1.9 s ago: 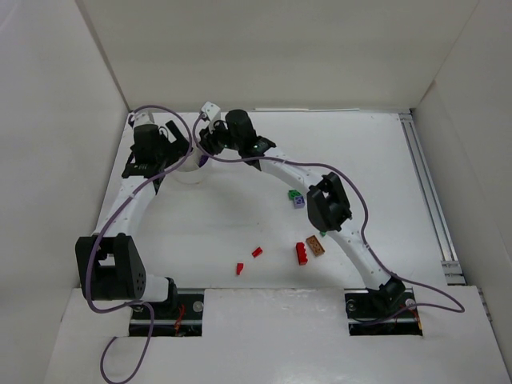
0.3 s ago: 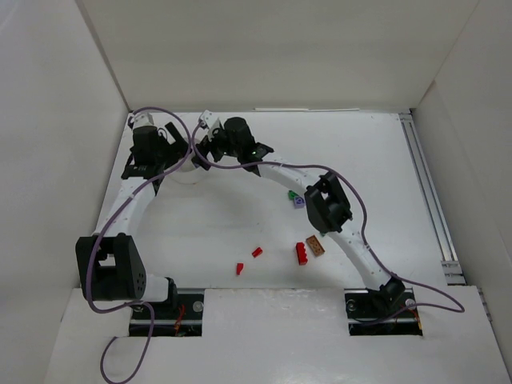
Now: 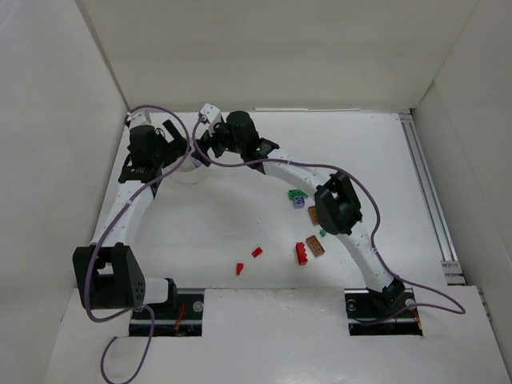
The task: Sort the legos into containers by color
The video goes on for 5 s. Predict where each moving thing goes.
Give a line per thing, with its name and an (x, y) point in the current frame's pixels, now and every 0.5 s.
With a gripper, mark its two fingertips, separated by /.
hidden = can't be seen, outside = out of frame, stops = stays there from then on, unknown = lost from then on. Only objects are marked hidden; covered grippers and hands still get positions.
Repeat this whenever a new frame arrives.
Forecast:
robot's left gripper: (162, 156)/(186, 141) (163, 152)/(188, 138) (220, 170)/(247, 165) (249, 231)/(275, 238) (247, 239)/(270, 249) (291, 201)/(316, 211) (291, 201)/(310, 205) (289, 200)/(304, 201) (292, 199)/(300, 199) (249, 164)/(257, 162) (196, 151)/(204, 146)
robot's right gripper: (192, 154)/(205, 134) (227, 146)/(243, 127) (292, 169)/(314, 154) (312, 187)/(336, 175) (312, 189)/(336, 176) (330, 183)/(357, 176) (356, 181)/(385, 181) (356, 182)/(385, 183) (355, 184)/(384, 184) stops

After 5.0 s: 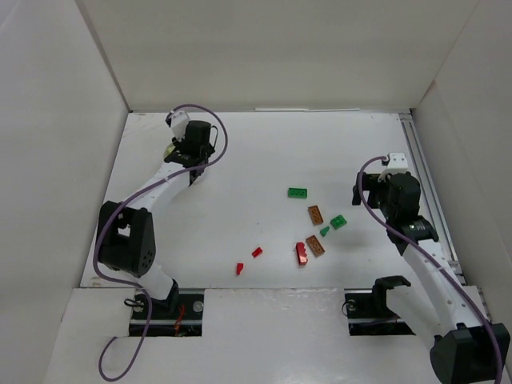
long red brick: (302, 253) (302, 253) (302, 253) (302, 253) (302, 253) (302, 253) (300, 252) (282, 220) hidden hidden hidden
robot's left gripper: (196, 151)/(204, 146) (190, 157)/(201, 150) (192, 161)/(217, 148) (245, 227)/(270, 232) (293, 235)/(315, 238) (296, 242)/(311, 244) (299, 245)/(305, 246) (273, 205)/(279, 205) (169, 150)/(173, 144) (164, 155)/(167, 150) (168, 160)/(176, 148)
robot's right gripper: (355, 187)/(384, 186) (356, 187)/(385, 187) (348, 190)/(376, 186) (334, 197)/(359, 189) (351, 192)/(380, 193) (354, 193)/(383, 196) (354, 195)/(383, 198) (350, 192)/(378, 193) (351, 190)/(380, 189) stops

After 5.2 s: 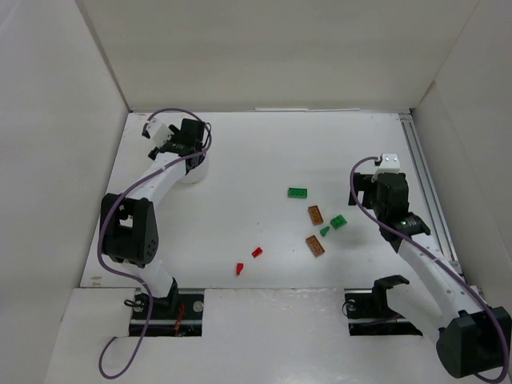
small red brick: (257, 252) (257, 252) (257, 252) hidden hidden hidden hidden hidden hidden (180, 166) (180, 166)
robot's left gripper: (168, 163)/(179, 148) (204, 175)/(231, 165) (250, 241)/(273, 250) (254, 252)/(268, 258) (257, 253)/(265, 257) (247, 219)/(256, 220) (188, 159)/(196, 155) (176, 159)/(188, 153) (177, 167)/(203, 155) (225, 248)/(253, 247) (232, 273)/(251, 273)
robot's right gripper: (353, 188)/(383, 188) (331, 197)/(358, 190) (327, 199)/(353, 191) (326, 199)/(351, 191) (326, 200)/(352, 192) (326, 200)/(352, 192) (330, 196)/(356, 189) (333, 193)/(359, 187) (333, 190)/(360, 184) (325, 200)/(349, 192) (322, 201)/(347, 192)

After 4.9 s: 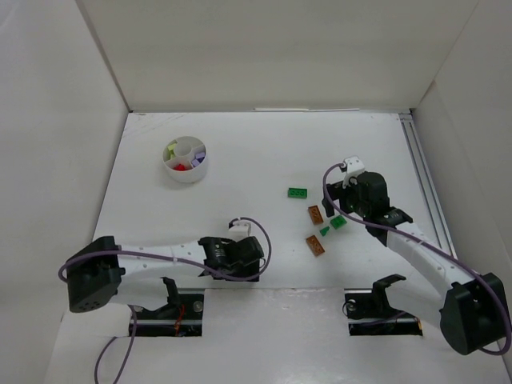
long green brick: (298, 193) (298, 193) (298, 193) (298, 193) (298, 193) (298, 193) (298, 193) (298, 193) (296, 193) (295, 194) (271, 179)
robot's left gripper: (231, 275)/(254, 276) (236, 269)/(241, 269) (242, 244)/(245, 244) (195, 154)/(198, 152) (177, 155)/(180, 154) (176, 166)/(181, 163) (173, 163)/(198, 150) (191, 172)/(215, 163) (195, 174)/(219, 167) (217, 168)/(237, 166) (261, 185)/(272, 188)
robot's right gripper: (322, 201)/(347, 192) (322, 202)/(346, 193) (323, 200)/(348, 191) (324, 201)/(349, 192) (325, 192)/(351, 184) (325, 191)/(350, 184) (319, 194)/(342, 183) (294, 201)/(306, 181) (295, 200)/(299, 190) (293, 200)/(296, 193) (270, 185)/(272, 175)

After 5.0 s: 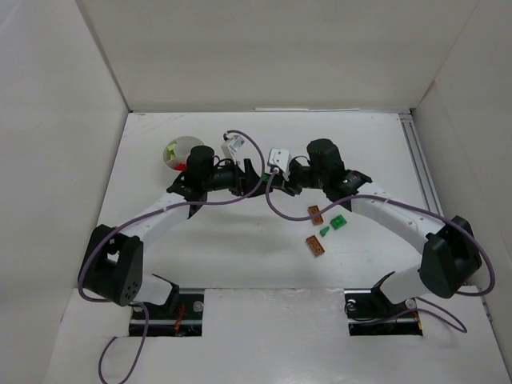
long green brick: (270, 178) hidden hidden (244, 159) (198, 126) (189, 127) (186, 130) (186, 133) (186, 137) (187, 139) hidden
robot's left gripper: (261, 184)/(272, 188) (266, 181)/(271, 182) (268, 178)/(270, 178) (239, 159)/(242, 159) (190, 121)/(193, 120) (184, 125)/(187, 123) (183, 129)/(186, 127) (183, 133)/(186, 132) (182, 137)/(185, 135) (182, 136)/(188, 134) (180, 137)/(190, 133)
robot's right gripper: (270, 185)/(272, 175) (268, 189)/(270, 179) (268, 185)/(271, 175) (277, 176)/(292, 152) (309, 165)/(330, 150) (316, 166)/(338, 152) stops

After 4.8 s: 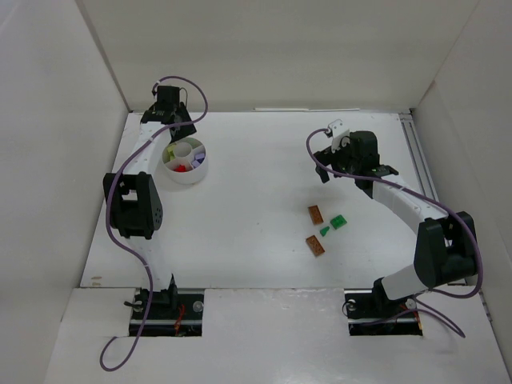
green square brick: (338, 222) (338, 222) (333, 223) (325, 222) (321, 220) hidden hidden hidden hidden (286, 193) hidden
robot's left gripper: (180, 137)/(190, 133) (178, 139)/(197, 132) (198, 136)/(225, 133) (208, 142)/(234, 140) (211, 145)/(236, 144) (211, 148)/(236, 147) (211, 148)/(236, 147) (211, 150)/(236, 148) (243, 171)/(258, 174) (274, 186)/(284, 193) (287, 188)/(290, 190)
robot's right gripper: (316, 169)/(338, 156) (328, 175)/(351, 168) (337, 217)/(360, 221) (324, 216)/(344, 221) (316, 217)/(337, 218) (314, 225)/(332, 224) (317, 222)/(333, 222) (318, 217)/(328, 217) (293, 197)/(300, 189) (280, 200)/(283, 189) (278, 198)/(281, 187)

